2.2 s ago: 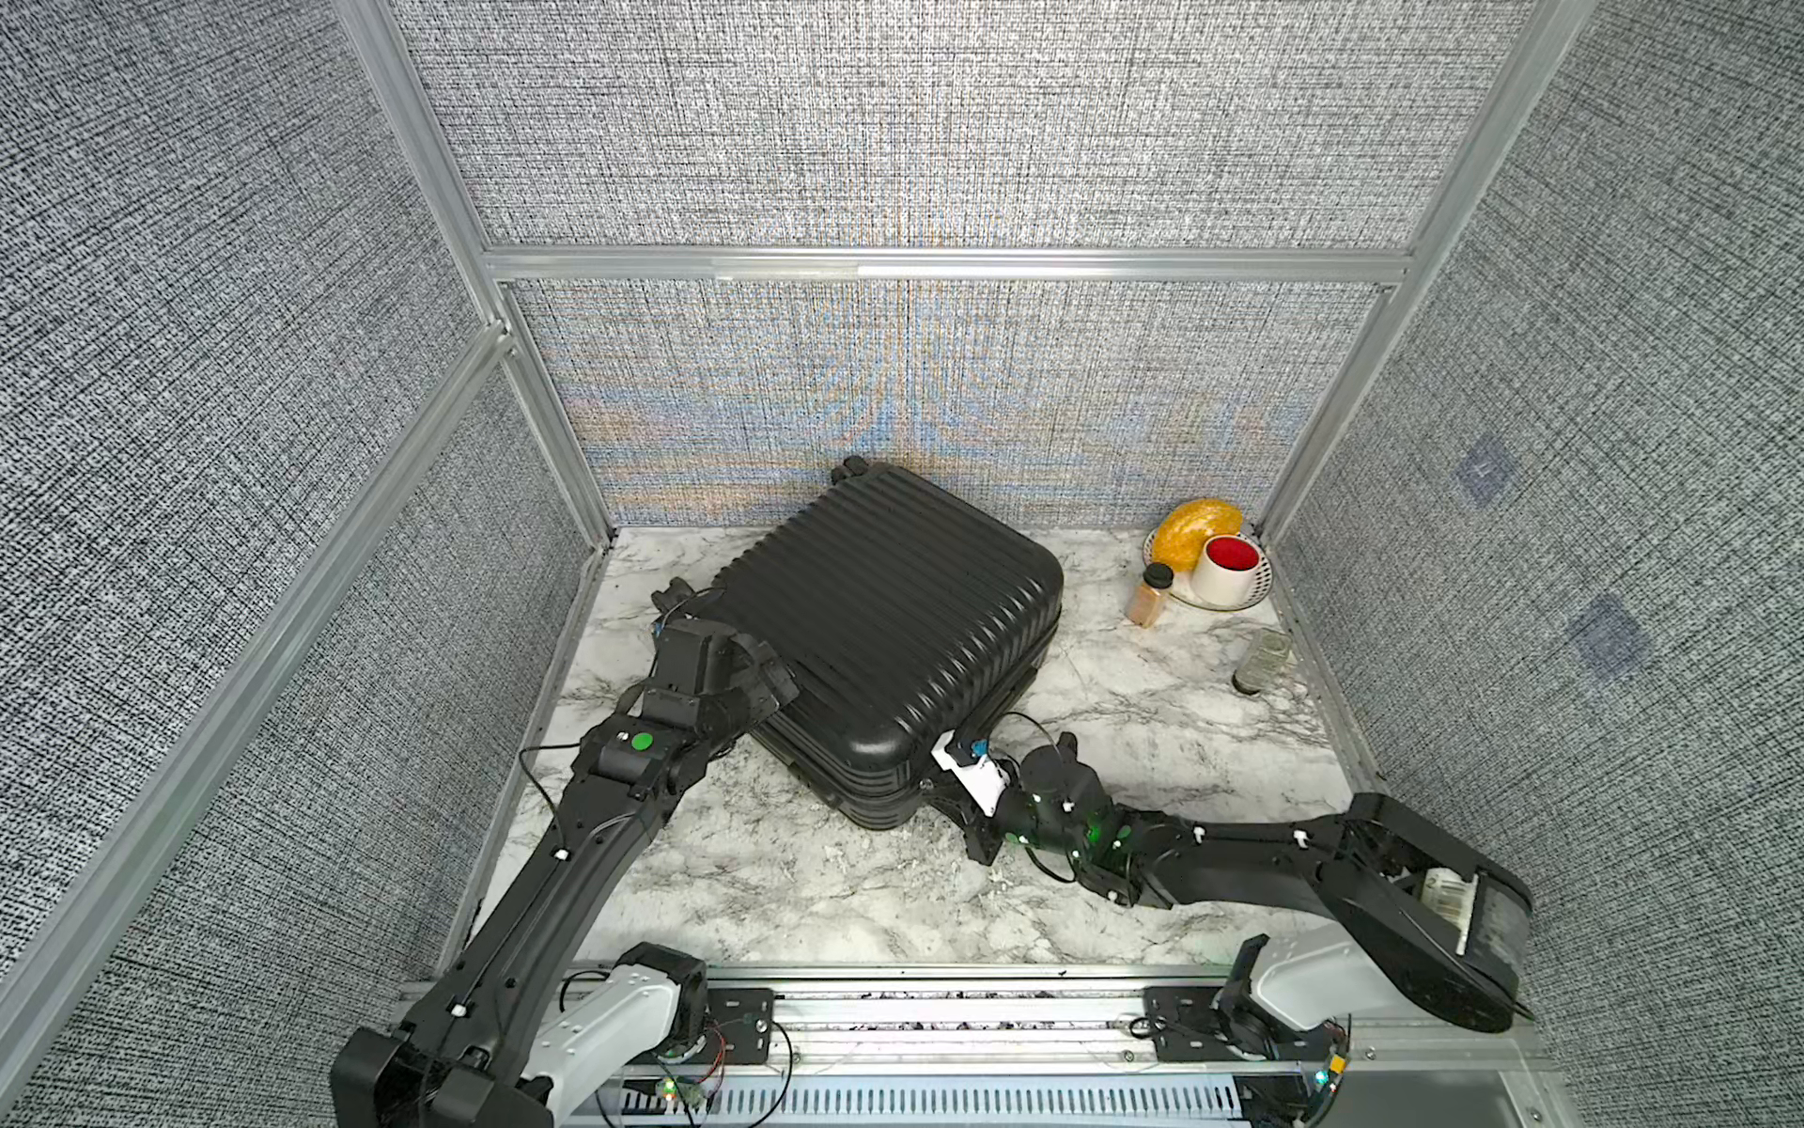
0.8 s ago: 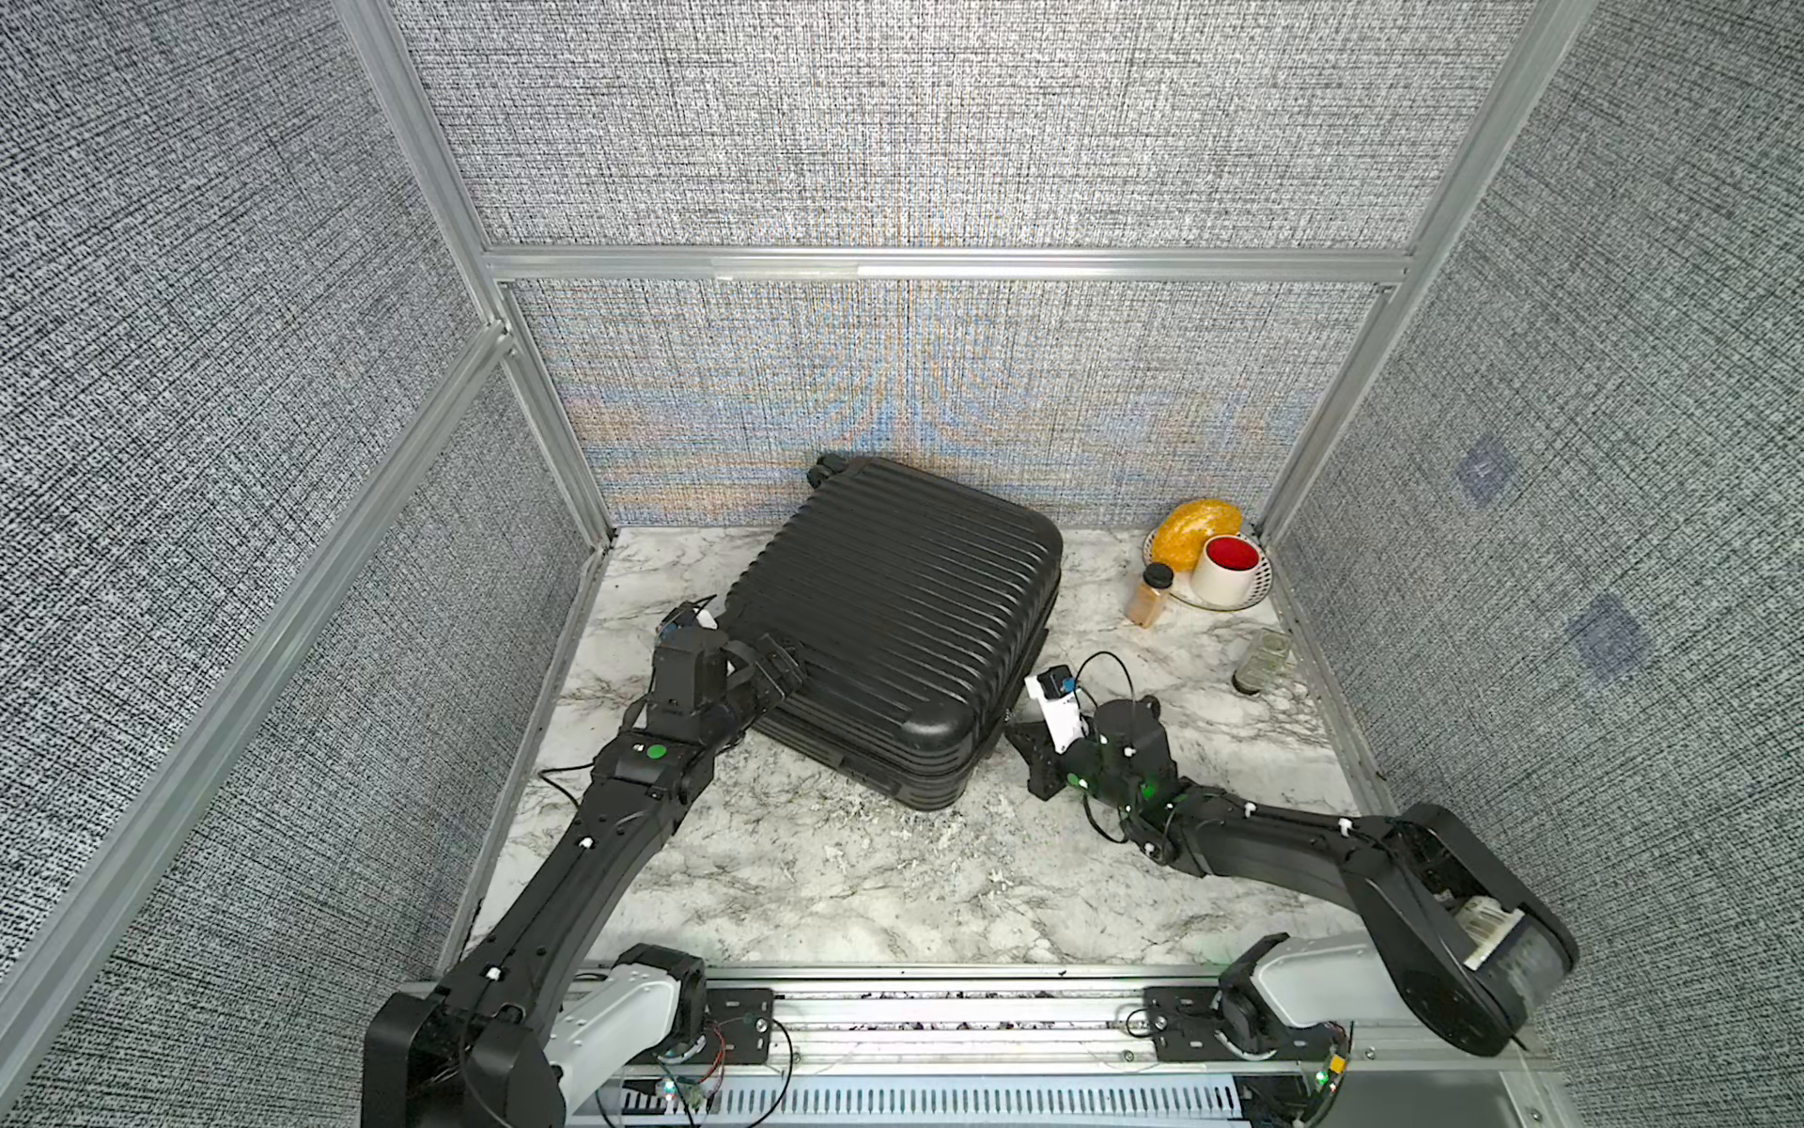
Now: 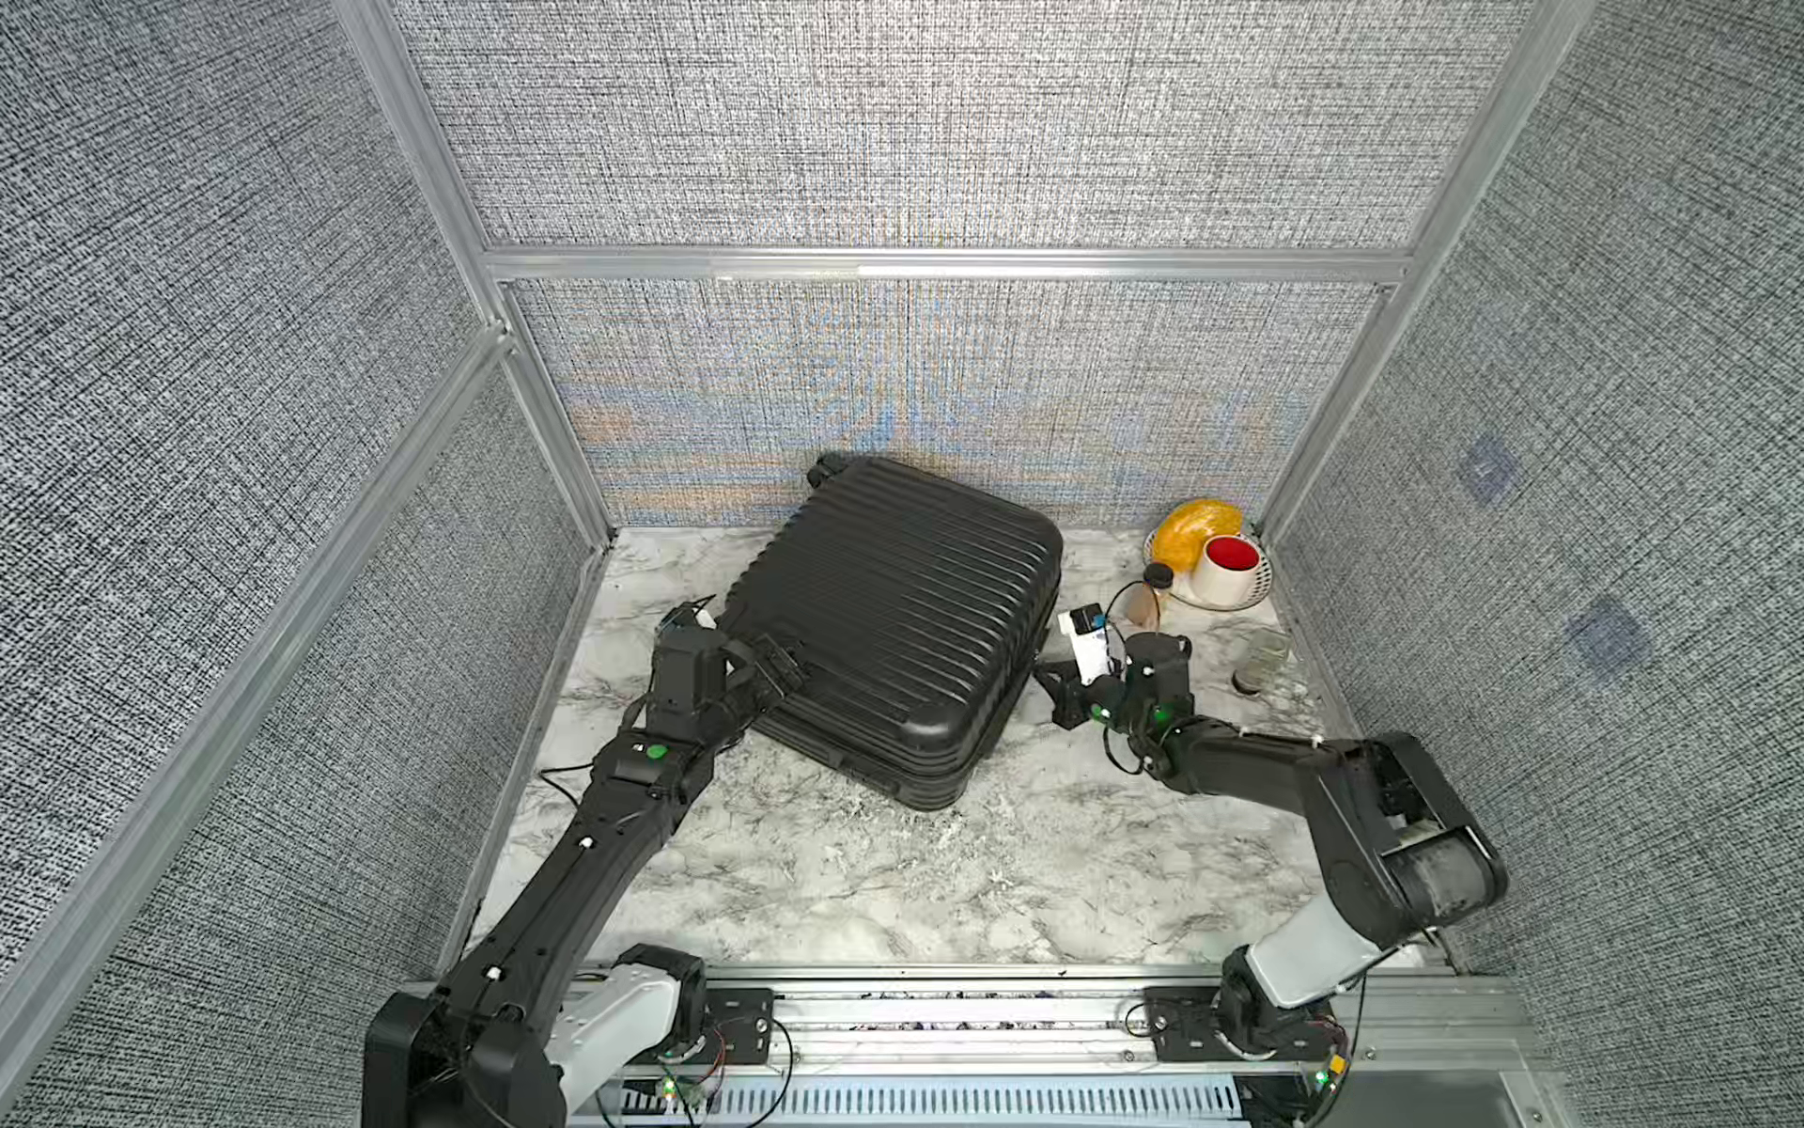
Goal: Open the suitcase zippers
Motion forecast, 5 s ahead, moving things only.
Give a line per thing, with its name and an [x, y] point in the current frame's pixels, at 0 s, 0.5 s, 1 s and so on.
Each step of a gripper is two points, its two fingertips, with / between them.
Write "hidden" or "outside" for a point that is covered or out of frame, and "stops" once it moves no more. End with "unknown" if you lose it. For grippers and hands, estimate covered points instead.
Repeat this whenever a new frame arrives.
robot's left gripper: [754, 691]/[798, 653] [753, 690]/[797, 653] [739, 666]/[785, 629] [727, 588]/[776, 554] [720, 620]/[787, 595] [857, 623]/[933, 629] [953, 622]/[1027, 654] [945, 623]/[1014, 663] [935, 633]/[1008, 664] stops
robot's right gripper: [1036, 669]/[1037, 668] [1053, 619]/[1055, 619] [1067, 637]/[1068, 637] [1042, 726]/[1044, 725] [1027, 749]/[1028, 748] [977, 789]/[979, 788] [973, 797]/[974, 796] [974, 795]/[975, 794] [991, 792]/[992, 791] [1034, 784]/[1035, 783] [1058, 776]/[1059, 776]

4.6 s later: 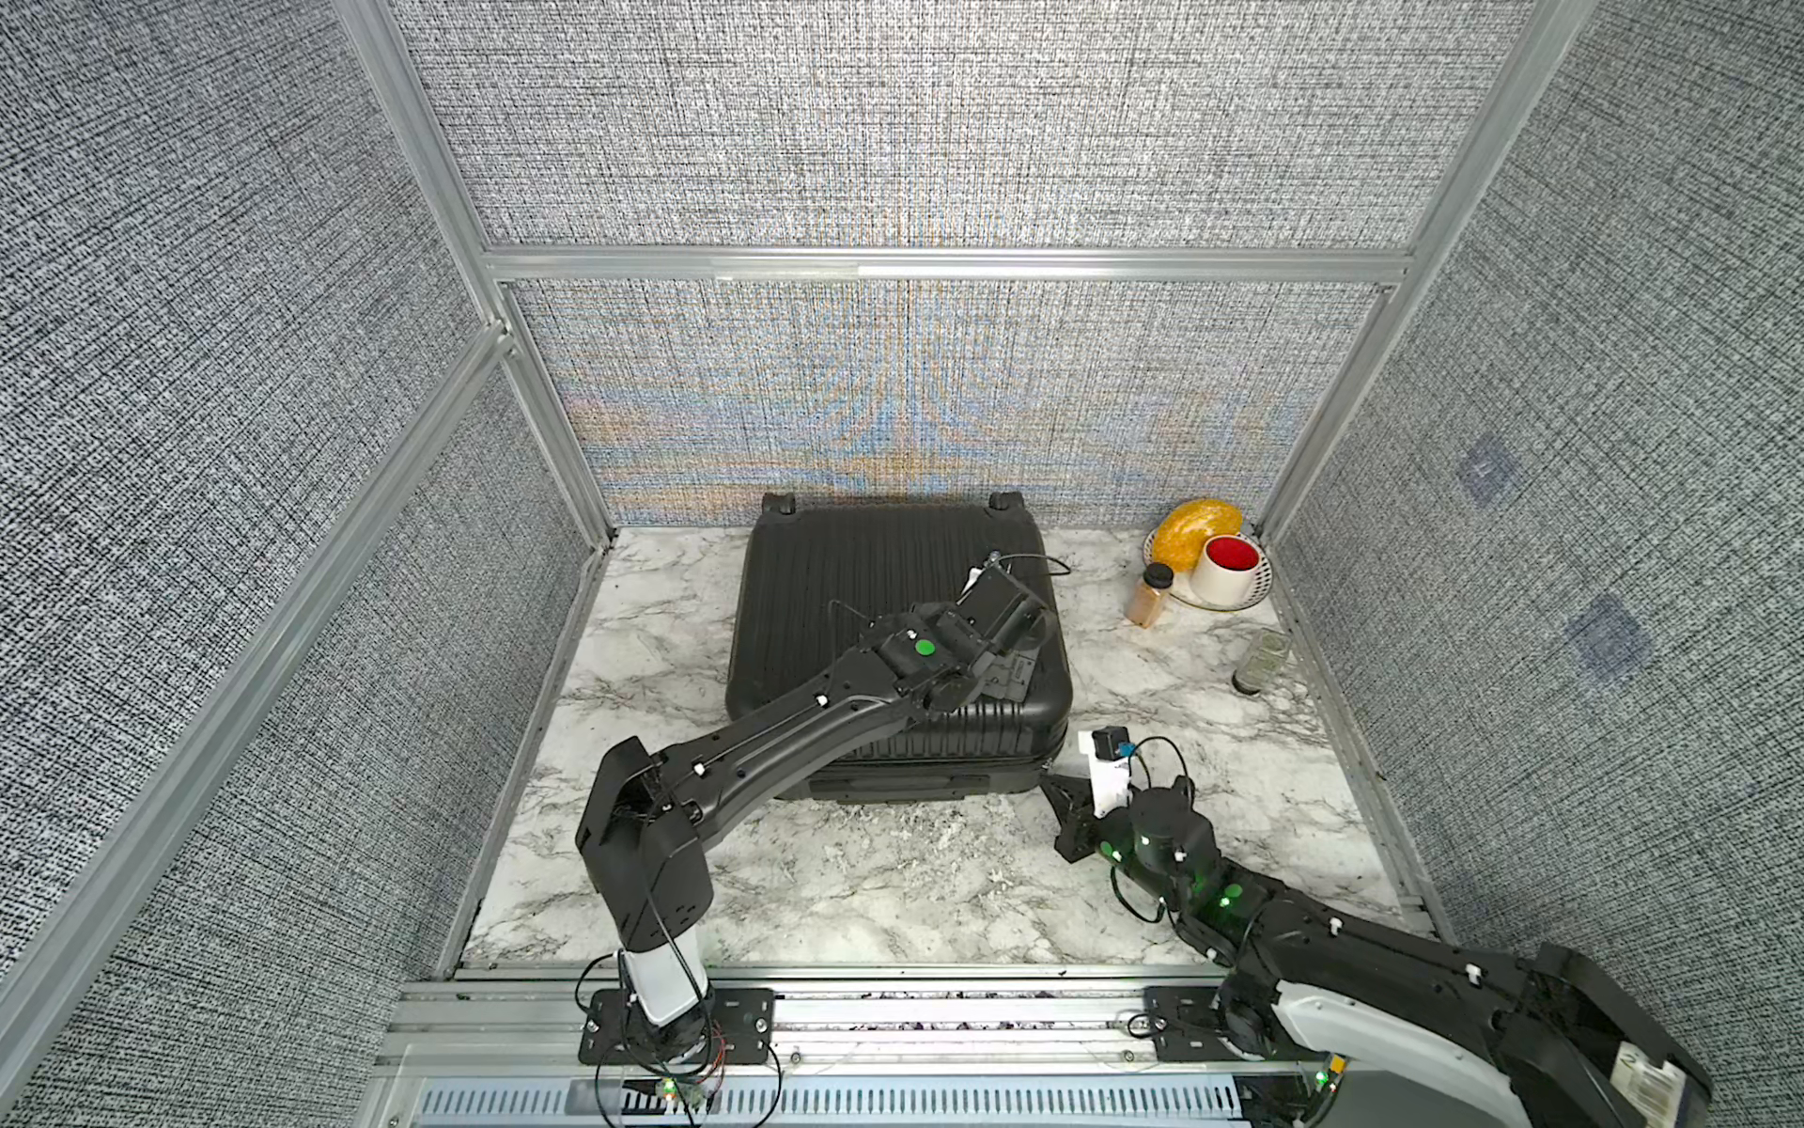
black hard-shell suitcase: [899, 646] [905, 651] [905, 651] [893, 647] [893, 644] [904, 639] [906, 613] [903, 599] stops
robot's left gripper: [935, 634]/[1009, 659] [940, 637]/[1015, 662] [904, 652]/[982, 681] [893, 774]/[955, 806] [836, 761]/[897, 766] [816, 757]/[876, 756] [787, 716]/[842, 703] [784, 735]/[823, 709] [828, 740]/[850, 711] [835, 741]/[853, 716] [851, 729]/[862, 712]
robot's right gripper: [1042, 779]/[1044, 778] [1063, 774]/[1065, 773] [1057, 772]/[1059, 772] [1040, 778]/[1042, 778] [1043, 777]/[1044, 776] [1066, 768]/[1068, 768] [1024, 763]/[1026, 762] [987, 753]/[988, 752] stops

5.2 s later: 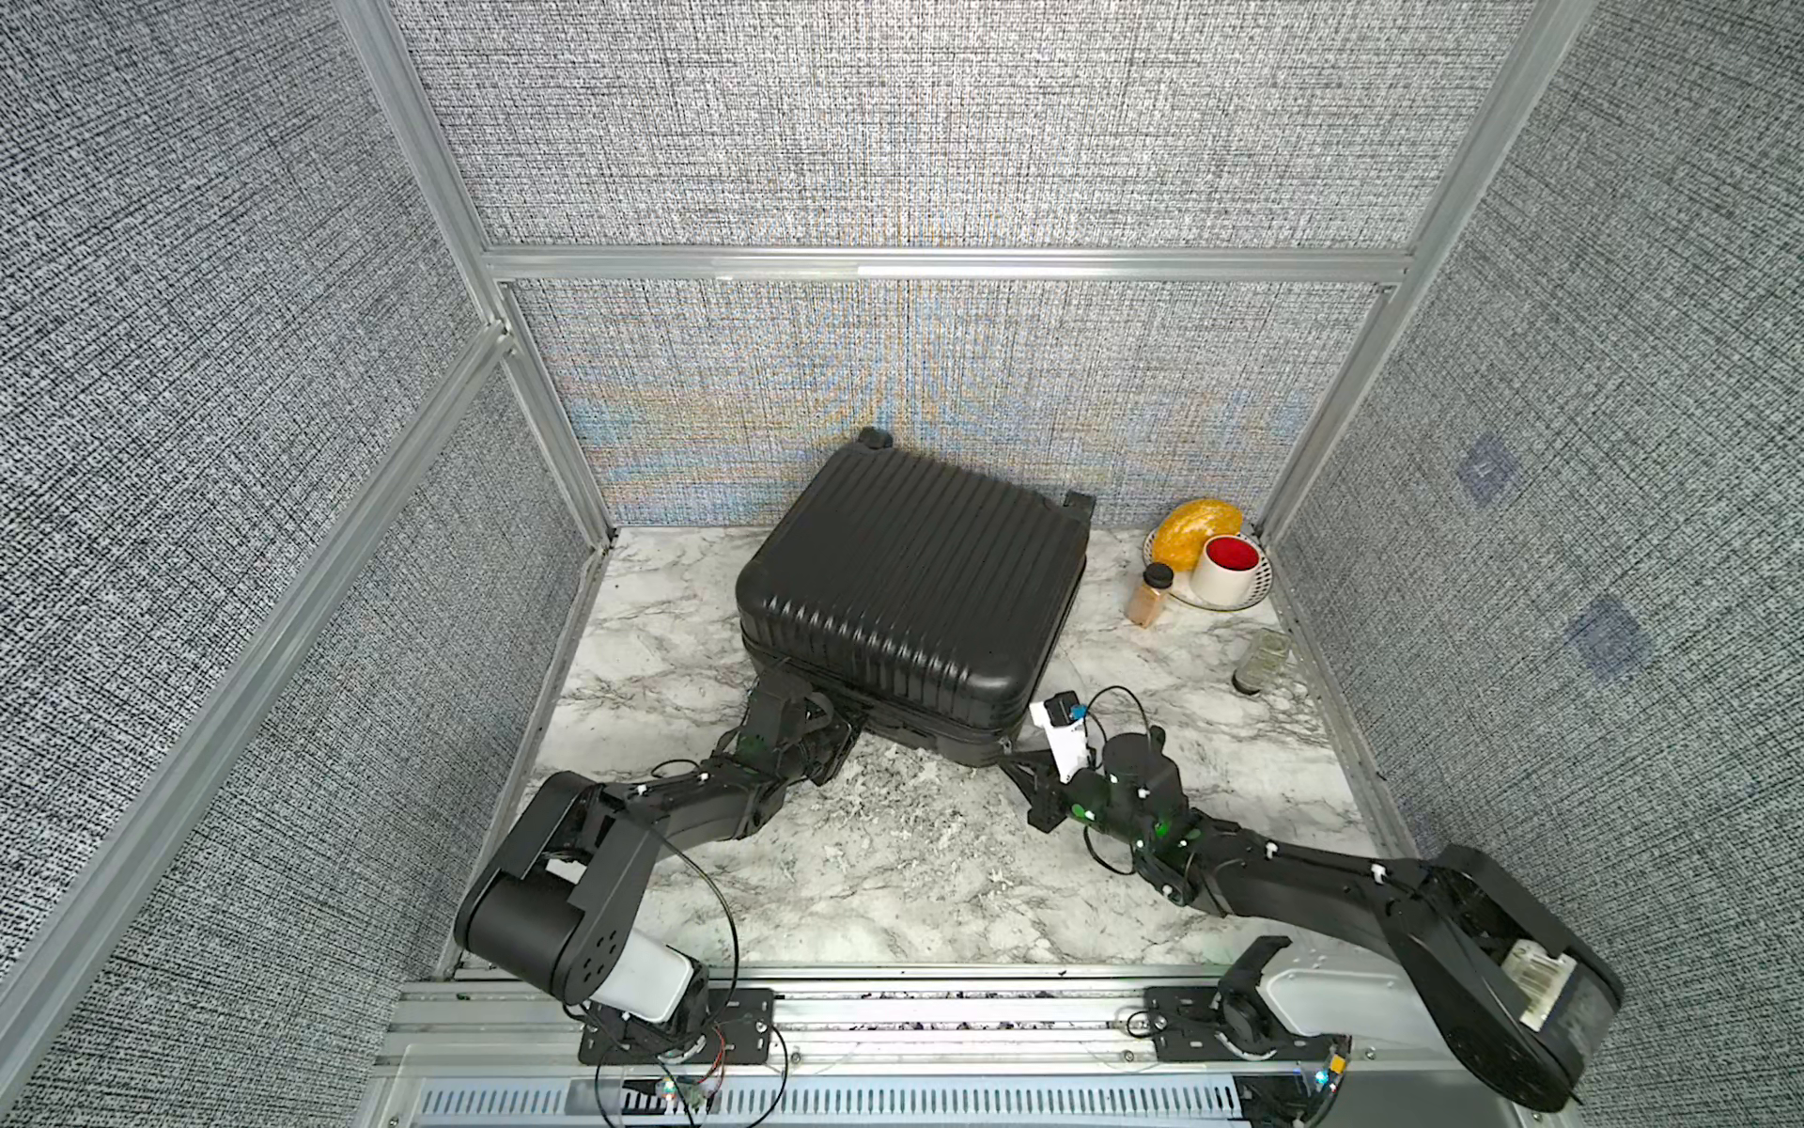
black hard-shell suitcase: [913, 598] [917, 607] [914, 618] [910, 626] [906, 631] [896, 634] [894, 636] stops
robot's left gripper: [860, 722]/[862, 719] [849, 730]/[853, 724] [829, 736]/[833, 731] [793, 738]/[798, 733] [784, 732]/[788, 728] [749, 675]/[753, 670] [691, 676]/[738, 632] [762, 610]/[831, 603] [963, 608]/[1028, 649] [983, 639]/[1041, 697] [980, 639]/[1035, 695]
robot's right gripper: [998, 761]/[999, 761] [1030, 753]/[1032, 752] [1051, 711]/[1053, 711] [1090, 668]/[1092, 668] [1089, 661]/[1091, 661] [1059, 730]/[1060, 730] [1043, 748]/[1044, 748] [1012, 774]/[1013, 773] stops

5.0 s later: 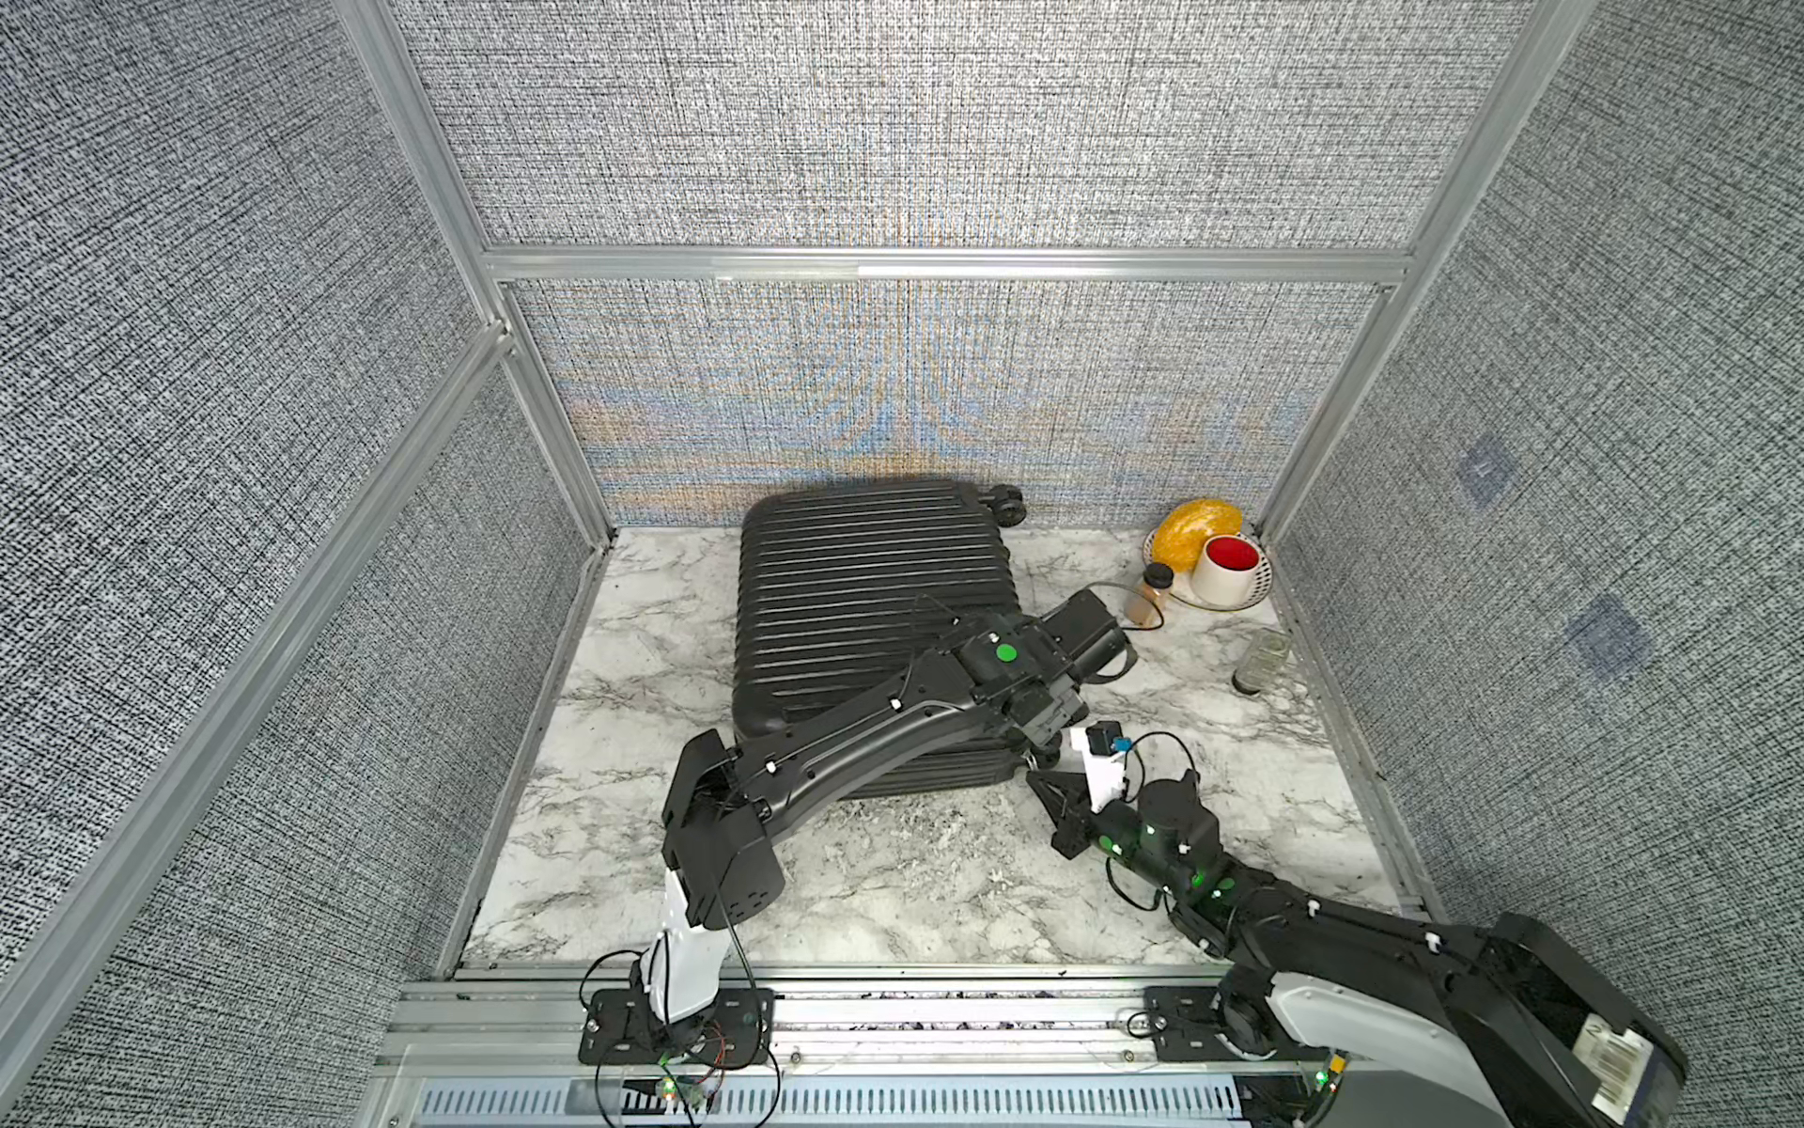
robot's left gripper: [979, 639]/[1035, 695] [975, 645]/[1035, 696] [975, 644]/[1038, 694] [1029, 640]/[1067, 718] [1078, 642]/[1101, 719] [1075, 669]/[1091, 731] [1077, 680]/[1087, 717] [1074, 692]/[1082, 723] [1070, 703]/[1078, 734] stops
robot's right gripper: [1027, 778]/[1028, 777] [1046, 770]/[1047, 769] [1055, 770]/[1056, 769] [1054, 772]/[1056, 771] [1063, 772]/[1064, 772] [1065, 774]/[1066, 774] [1065, 774]/[1066, 774] [1071, 766]/[1072, 766] [1069, 747]/[1070, 747] [1056, 722]/[1057, 722] [1044, 711]/[1045, 711]

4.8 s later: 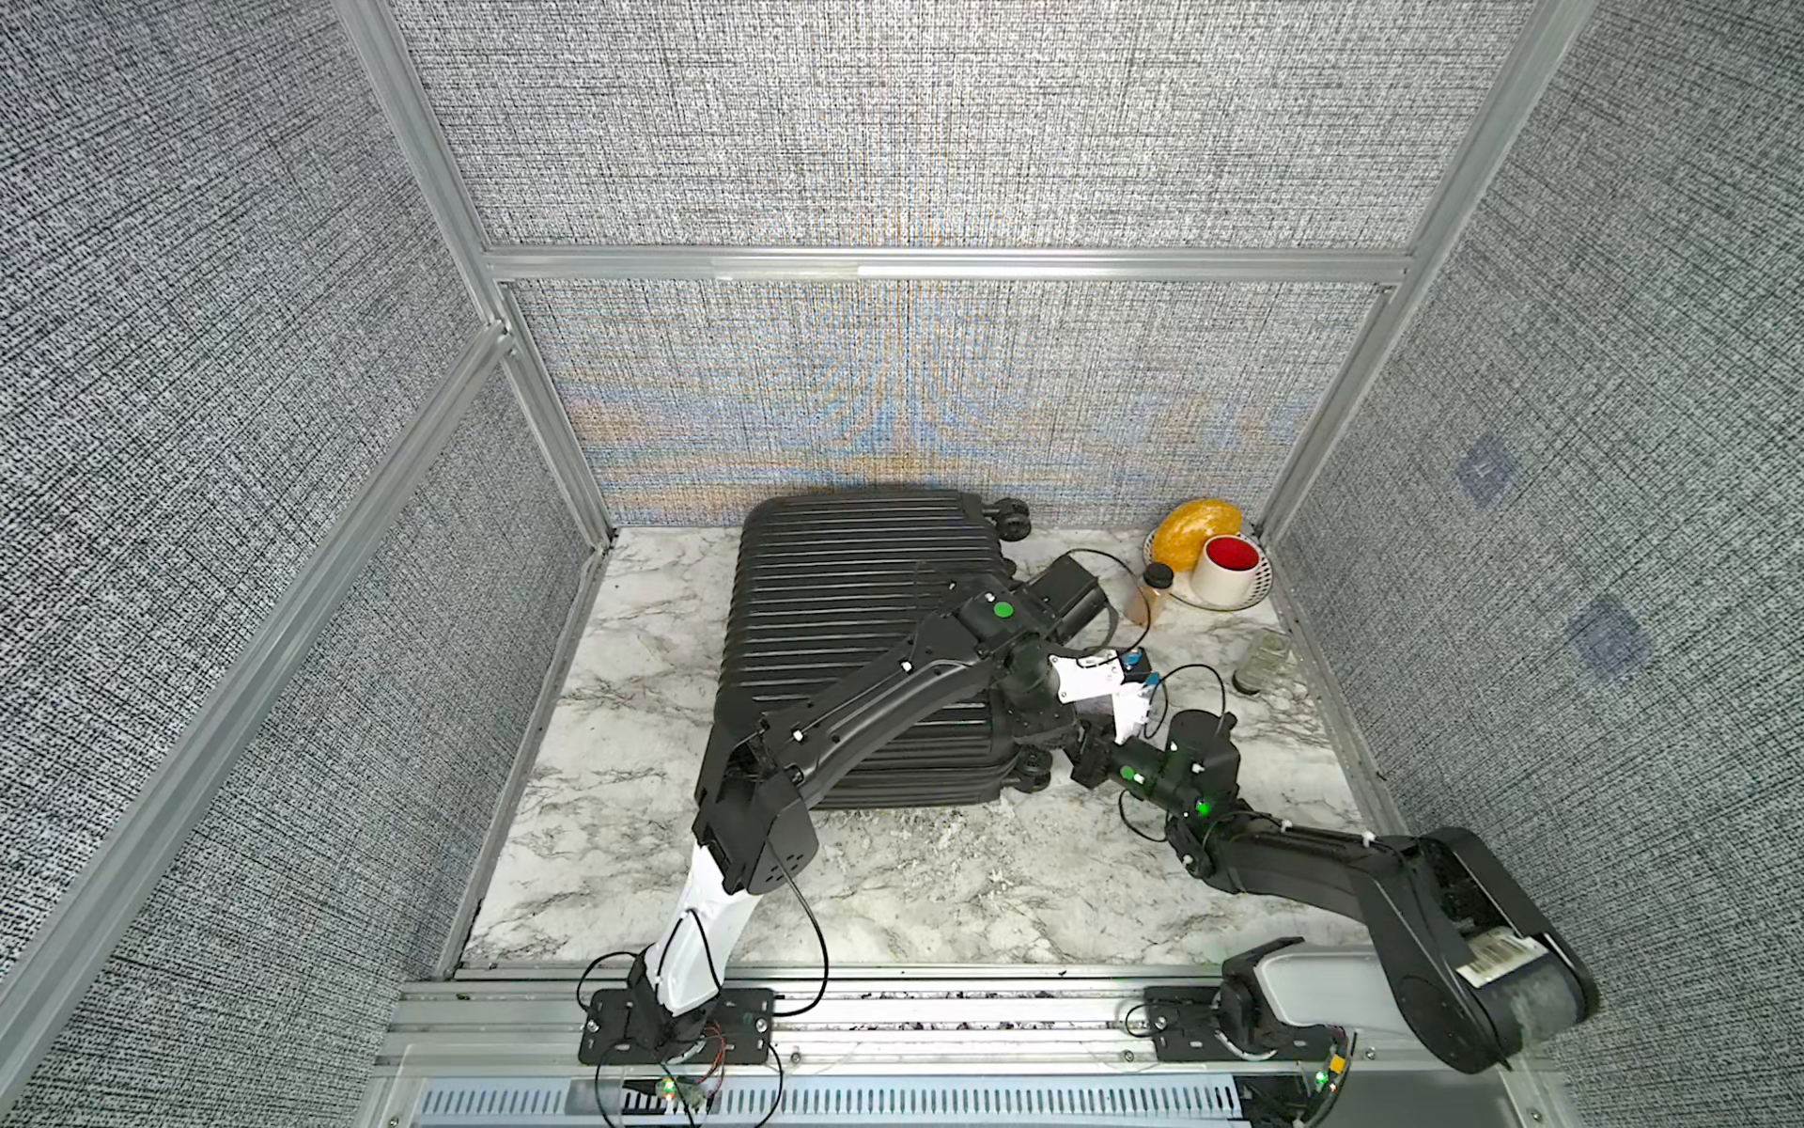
black hard-shell suitcase: [871, 646] [868, 646] [865, 646] [865, 646] [865, 640] [876, 639] [928, 630] [939, 629] [939, 622] [933, 584] [936, 587]
robot's left gripper: [1059, 709]/[1066, 740] [1068, 673]/[1090, 743] [790, 594]/[867, 619] [630, 670]/[694, 639] [649, 679]/[710, 651] [658, 678]/[718, 651] [684, 594]/[745, 574] [748, 520]/[795, 506] [788, 555]/[826, 542] [794, 627]/[840, 616] [736, 667]/[784, 649]
robot's right gripper: [1045, 715]/[1046, 714] [1050, 722]/[1070, 718] [1102, 705]/[1142, 712] [1012, 727]/[1055, 708] [1027, 746]/[1074, 726] [1053, 708]/[1102, 700] [1098, 681]/[1142, 687] [1092, 697]/[1132, 724] [1067, 660]/[1102, 686] [1051, 568]/[1089, 591] [1135, 635]/[1174, 661]

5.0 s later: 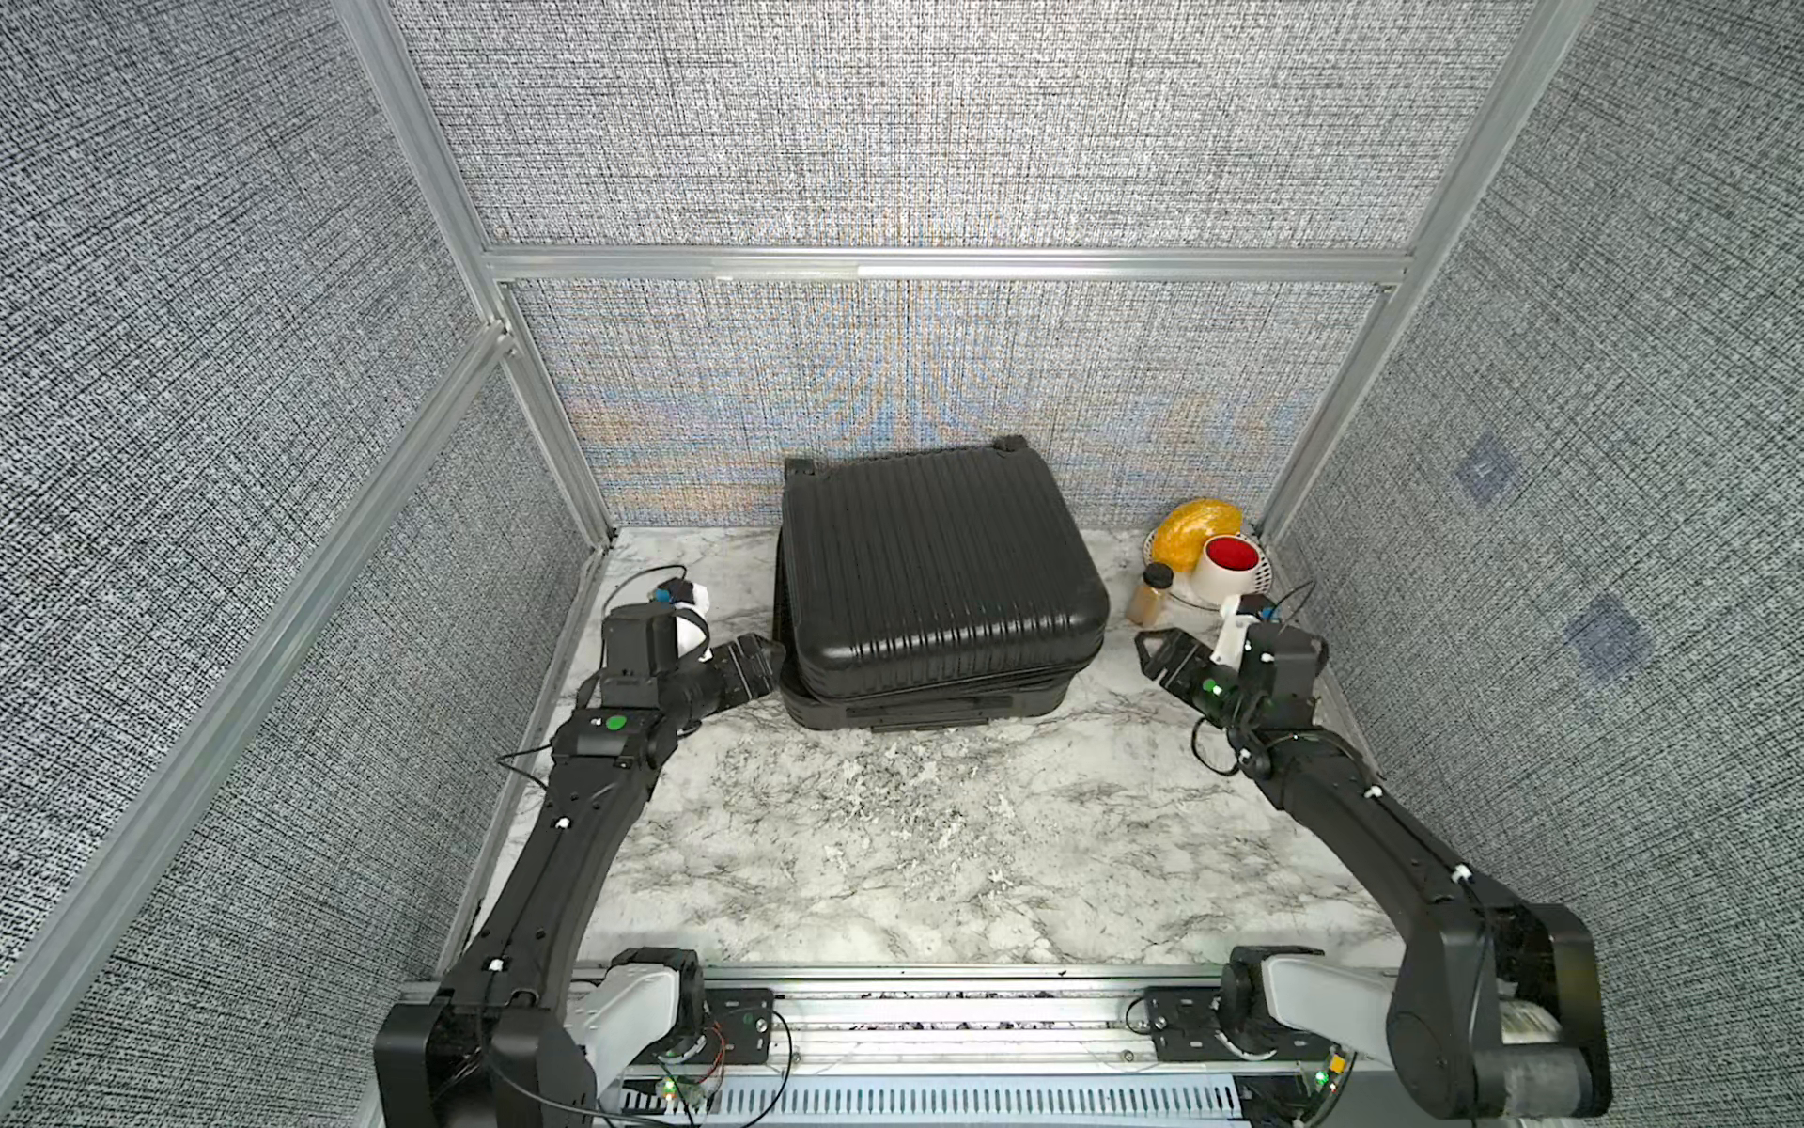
black hard-shell suitcase: [936, 587] [936, 587] [936, 583] [933, 572] [916, 541] [919, 533] [924, 555] stops
robot's left gripper: [736, 667]/[784, 650] [737, 694]/[781, 673] [731, 695]/[775, 672] [747, 576]/[801, 562] [728, 443]/[781, 426] [754, 430]/[801, 412] [746, 440]/[797, 431] [763, 440]/[814, 425] [718, 509]/[782, 503] [659, 715]/[731, 704] [675, 681]/[744, 678]
robot's right gripper: [1135, 635]/[1174, 661] [1109, 666]/[1109, 666] [1085, 610]/[1085, 611] [1076, 500]/[1076, 500] [1065, 570]/[1083, 583] [1037, 607]/[1061, 613] [1066, 652]/[1070, 653] [1046, 622]/[1085, 625] [1106, 614]/[1166, 628] [1146, 690]/[1217, 697] [1152, 681]/[1222, 684]

